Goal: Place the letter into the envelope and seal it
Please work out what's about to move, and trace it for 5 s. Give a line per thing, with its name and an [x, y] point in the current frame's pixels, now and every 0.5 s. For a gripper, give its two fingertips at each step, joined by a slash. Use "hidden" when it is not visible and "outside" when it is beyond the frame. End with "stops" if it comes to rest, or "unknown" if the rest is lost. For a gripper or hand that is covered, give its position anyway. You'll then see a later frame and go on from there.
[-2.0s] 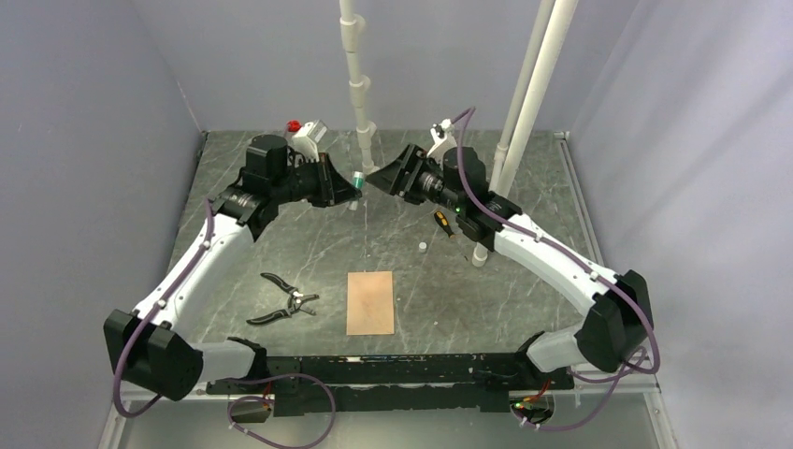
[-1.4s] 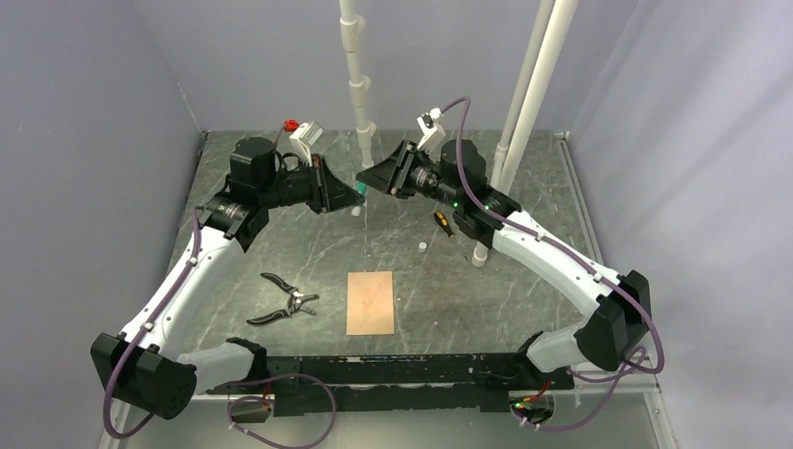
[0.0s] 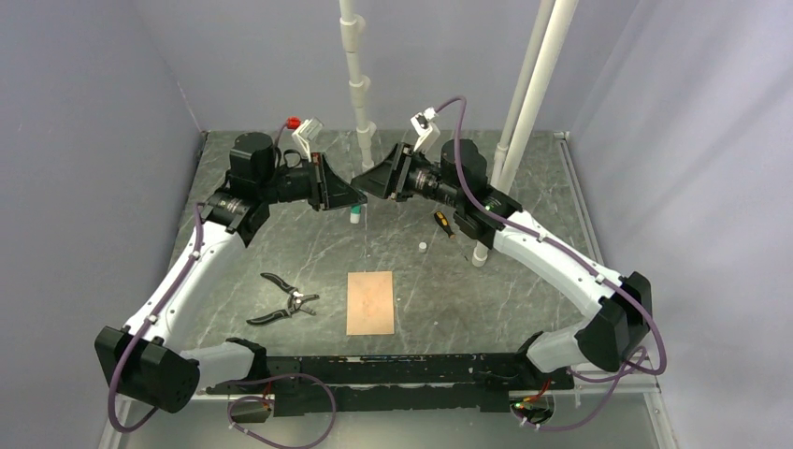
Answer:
green and white glue stick: [356, 205] [346, 187] [343, 182] [345, 182] [349, 185] [349, 187] [347, 181] [350, 202] [350, 215] [349, 208] [349, 204]
robot's left gripper: [364, 197]/[365, 197] [350, 182]/[353, 181] [348, 177]/[351, 176] [346, 177]/[349, 176] [338, 183]/[357, 175] [351, 187]/[359, 186] [353, 180]/[356, 180] [355, 197]/[358, 201] [357, 215]/[356, 220] [357, 205]/[357, 209] [354, 200]/[356, 204]
robot's right gripper: [352, 181]/[361, 182] [349, 198]/[367, 194] [336, 200]/[356, 194] [334, 192]/[344, 189] [348, 201]/[353, 197] [344, 200]/[349, 196] [339, 194]/[343, 191] [363, 200]/[379, 185] [349, 205]/[355, 195] [348, 194]/[351, 191] [343, 187]/[347, 185]

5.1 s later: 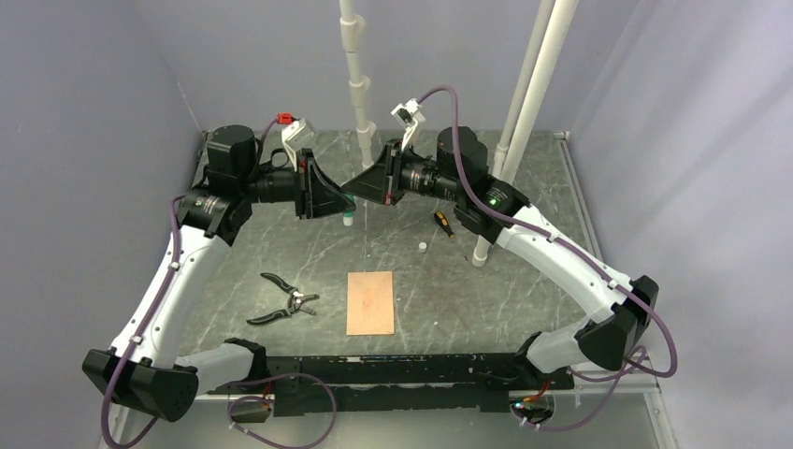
green and white glue stick: [349, 205] [349, 230] [348, 200] [347, 196] [348, 200] [351, 212] [352, 211] [350, 199] [348, 196] [347, 206] [344, 219]
robot's left gripper: [354, 201]/[356, 205] [356, 227]/[354, 232] [354, 197]/[356, 202] [353, 192]/[356, 196] [353, 195]/[356, 199] [357, 209]/[358, 213] [354, 223]/[351, 229] [354, 192]/[356, 197] [352, 188]/[355, 192] [354, 202]/[355, 207] [352, 219]/[350, 225]
robot's right gripper: [344, 187]/[346, 186] [350, 215]/[349, 212] [350, 185]/[369, 177] [348, 181]/[354, 180] [337, 179]/[350, 178] [346, 191]/[349, 189] [346, 211]/[345, 205] [343, 170]/[362, 166] [348, 175]/[354, 176] [345, 190]/[347, 188] [342, 209]/[342, 201]

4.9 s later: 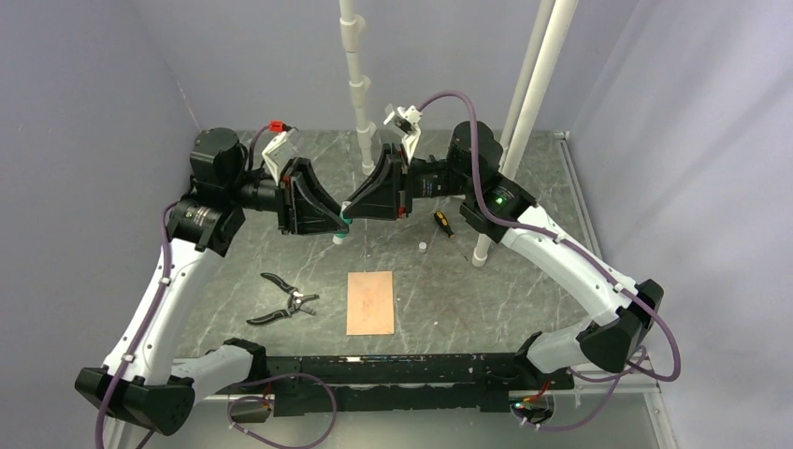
green and white glue stick: [343, 222] [347, 196] [346, 194] [345, 212] [342, 206] [337, 175] [328, 162] [329, 164] [331, 176] [341, 204] [334, 206]
robot's left gripper: [351, 221]/[350, 227] [352, 191]/[354, 196] [350, 188]/[352, 192] [352, 208]/[352, 214] [353, 208]/[352, 215] [334, 165]/[339, 169] [330, 159]/[335, 160] [331, 159]/[336, 160] [332, 169]/[348, 178] [346, 205]/[349, 210] [347, 213]/[349, 216]
robot's right gripper: [343, 210]/[343, 206] [342, 169]/[357, 165] [342, 170]/[347, 170] [341, 192]/[342, 189] [340, 196]/[346, 170] [352, 174]/[365, 169] [321, 192]/[345, 181] [324, 176]/[331, 172] [329, 192]/[332, 188] [344, 219]/[346, 212] [343, 237]/[353, 206]

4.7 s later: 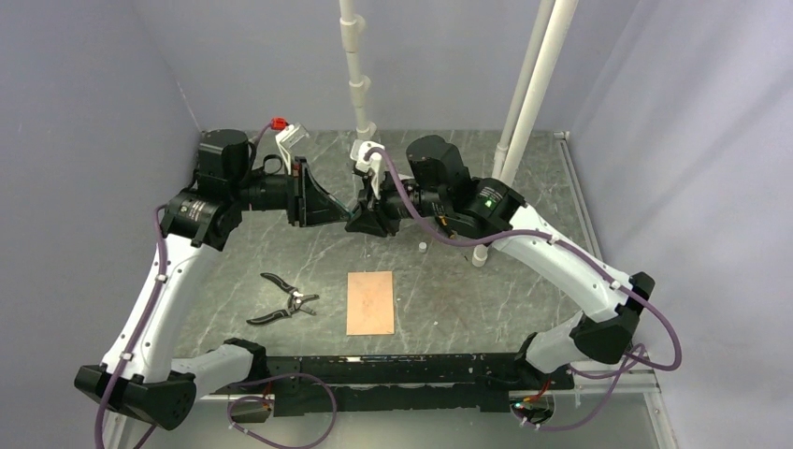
green and white glue stick: [343, 207] [329, 205] [315, 204] [305, 202] [307, 202] [321, 191] [340, 175] [347, 168] [346, 168] [345, 167] [341, 160]
small white cap: [423, 246] [423, 246] [423, 246] [423, 246] [423, 246] [401, 208] [377, 174] [372, 178] [370, 178] [369, 175] [364, 167]
robot's left gripper: [348, 212]/[350, 215] [334, 205]/[339, 207] [306, 206]/[313, 205] [309, 203]/[316, 202] [311, 204]/[317, 203] [321, 198]/[327, 197] [347, 173]/[349, 171] [353, 167]/[355, 166] [350, 168]/[352, 167] [350, 165]/[352, 165] [351, 162]/[352, 161]
robot's right gripper: [347, 225]/[348, 219] [341, 230]/[357, 198] [398, 226]/[424, 221] [416, 244]/[432, 242] [422, 246]/[427, 245] [403, 217]/[407, 216] [380, 167]/[383, 165] [374, 178]/[376, 176] [374, 177]/[376, 174] [372, 172]/[374, 169] [368, 169]/[370, 166]

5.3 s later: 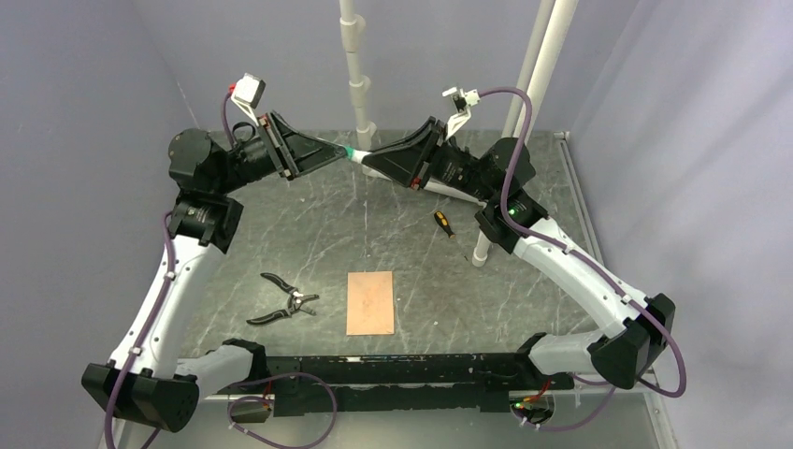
green and white glue stick: [337, 149] [332, 142] [326, 135] [320, 131] [317, 127] [317, 140] [315, 189] [341, 224] [376, 239] [398, 247] [417, 239]
small white cap: [361, 158] [354, 148] [348, 140] [344, 135] [342, 130] [337, 135] [330, 185] [355, 227] [390, 246] [410, 255] [426, 246]
robot's left gripper: [346, 149]/[346, 149] [342, 144]/[341, 144] [338, 134]/[338, 135] [334, 133]/[335, 136] [336, 127]/[337, 131] [339, 143]/[342, 145] [325, 191]/[329, 191] [343, 233]/[348, 231] [390, 250]/[394, 246] [402, 268]/[411, 261] [390, 264]/[413, 251]
robot's right gripper: [363, 157]/[364, 155] [357, 150]/[358, 147] [348, 139]/[348, 137] [342, 137]/[340, 137] [339, 131]/[337, 131] [336, 135]/[337, 135] [331, 174]/[347, 175] [356, 202]/[372, 200] [386, 212]/[405, 210] stops

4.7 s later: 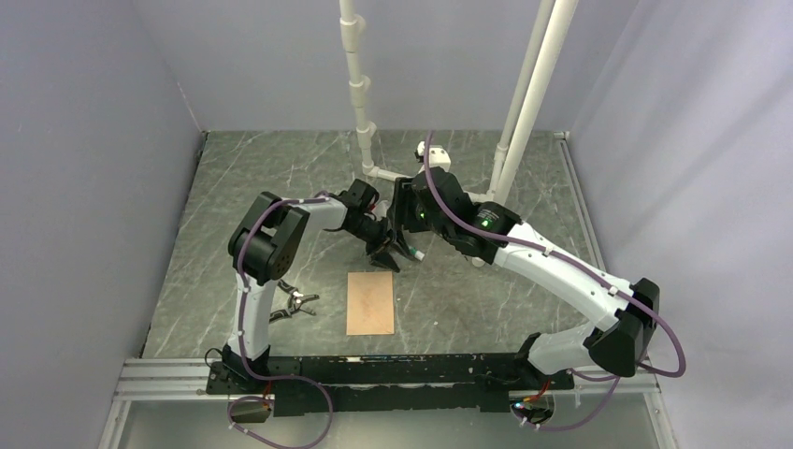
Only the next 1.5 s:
green and white glue stick: [410, 248] [423, 230] [429, 223] [429, 223]
small white cap: [420, 256] [432, 237] [437, 229] [437, 229]
robot's left gripper: [399, 270]/[413, 260] [376, 241]/[402, 231] [273, 235]/[306, 220] [200, 280]/[237, 262]
robot's right gripper: [390, 212]/[410, 210] [393, 211]/[417, 209] [402, 204]/[445, 200] [447, 212]/[491, 209]

